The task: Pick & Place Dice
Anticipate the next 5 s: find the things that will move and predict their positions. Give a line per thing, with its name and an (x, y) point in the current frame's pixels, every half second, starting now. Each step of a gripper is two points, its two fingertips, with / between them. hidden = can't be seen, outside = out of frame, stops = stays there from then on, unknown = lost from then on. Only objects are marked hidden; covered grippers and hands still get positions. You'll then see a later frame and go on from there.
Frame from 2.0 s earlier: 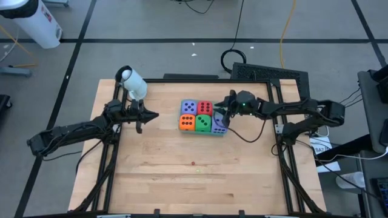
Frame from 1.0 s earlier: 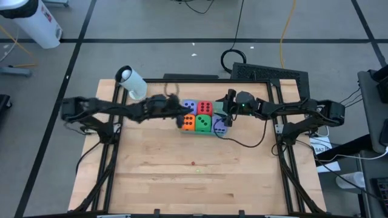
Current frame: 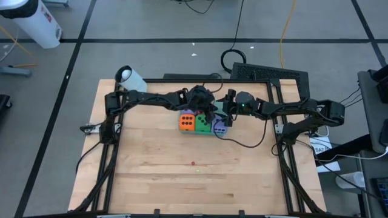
robot's left gripper: (216, 109)/(216, 109) (210, 105)/(210, 105) (182, 111)/(182, 112) (165, 109)/(165, 109) (161, 109)/(162, 109) (161, 108)/(161, 108) (161, 108)/(161, 109) (162, 111)/(162, 111) (162, 112)/(162, 113) (163, 115)/(163, 116) (163, 116)/(163, 117)
robot's right gripper: (214, 112)/(215, 101) (216, 111)/(218, 100) (231, 116)/(232, 107) (233, 120)/(234, 110) (234, 133)/(234, 123) (220, 147)/(221, 136) (199, 165)/(200, 154) (199, 175)/(199, 166) (197, 174)/(198, 166) stops

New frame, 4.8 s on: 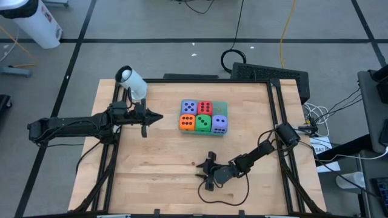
tiny green die: (198, 171) (199, 160) (208, 134) (221, 111) (224, 103) (220, 104) stops
robot's left gripper: (163, 116)/(163, 117) (163, 116)/(163, 117) (163, 112)/(163, 113) (161, 105)/(161, 106) (162, 109)/(162, 109) (161, 106)/(162, 107) (162, 108)/(162, 109) (164, 104)/(164, 104) (190, 104)/(190, 104) (207, 105)/(207, 105) (183, 108)/(183, 108)
robot's right gripper: (197, 174)/(198, 166) (200, 168)/(200, 166) (201, 136)/(201, 134) (222, 104)/(223, 103) (224, 99)/(224, 98) (216, 105)/(217, 102) (214, 111)/(216, 102) (214, 112)/(216, 102) (214, 114)/(215, 103) (215, 114)/(217, 103) (228, 107)/(229, 100)

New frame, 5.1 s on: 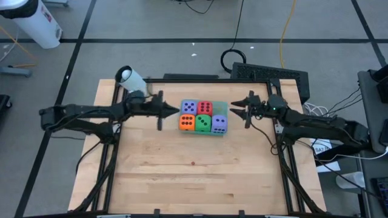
robot's left gripper: (180, 110)/(180, 110) (169, 107)/(169, 107) (168, 104)/(168, 104) (168, 105)/(168, 106) (168, 106)/(168, 107) (168, 108)/(169, 109) stops
robot's right gripper: (230, 107)/(231, 102) (233, 113)/(233, 111) (225, 121)/(225, 121) (197, 138)/(197, 138) (188, 162)/(188, 162) (188, 163)/(188, 163) (190, 162)/(190, 162) (187, 161)/(187, 161) (187, 167)/(187, 167) (194, 162)/(194, 162) (207, 154)/(207, 154)

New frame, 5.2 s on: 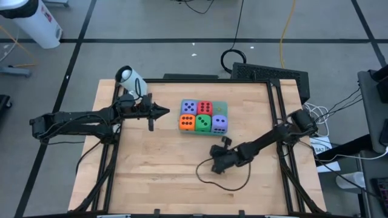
tiny red die: hidden hidden (244, 149) hidden hidden (244, 149) (243, 149) (241, 148) (234, 134) (225, 113) (220, 109)
robot's left gripper: (169, 110)/(169, 111) (169, 110)/(169, 111) (169, 110)/(169, 110) (168, 104)/(168, 105) stops
robot's right gripper: (212, 153)/(212, 153) (225, 146)/(225, 146) (230, 142)/(231, 139) (239, 149)/(242, 140) (242, 147)/(245, 139) (242, 154)/(245, 145) (242, 151)/(244, 146) (242, 149)/(242, 148) (230, 138)/(230, 136) (223, 107)/(224, 105) (216, 110)/(218, 105)

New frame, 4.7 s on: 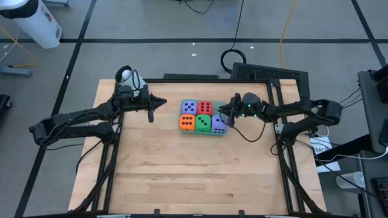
robot's left gripper: (166, 100)/(167, 101) (166, 102)/(166, 103) (166, 103)/(166, 104) (183, 104)/(183, 104) (207, 106)/(207, 106) (218, 109)/(218, 109) (215, 106)/(215, 106) (209, 101)/(209, 101) (178, 96)/(178, 96) (161, 99)/(161, 99) (158, 100)/(158, 100)
robot's right gripper: (218, 108)/(219, 107) (216, 108)/(219, 100) (216, 112)/(217, 103) (214, 114)/(216, 104) (214, 115)/(216, 105) (214, 116)/(215, 107) (213, 114)/(214, 104) (216, 111)/(217, 101) (231, 103)/(231, 102) (236, 114)/(236, 114) (241, 116)/(241, 116)

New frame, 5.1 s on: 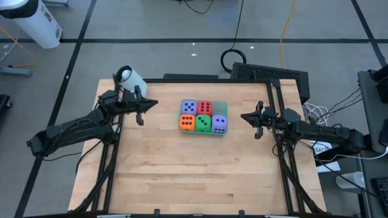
robot's left gripper: (158, 101)/(158, 101) (152, 107)/(152, 107) (154, 113)/(154, 113) stops

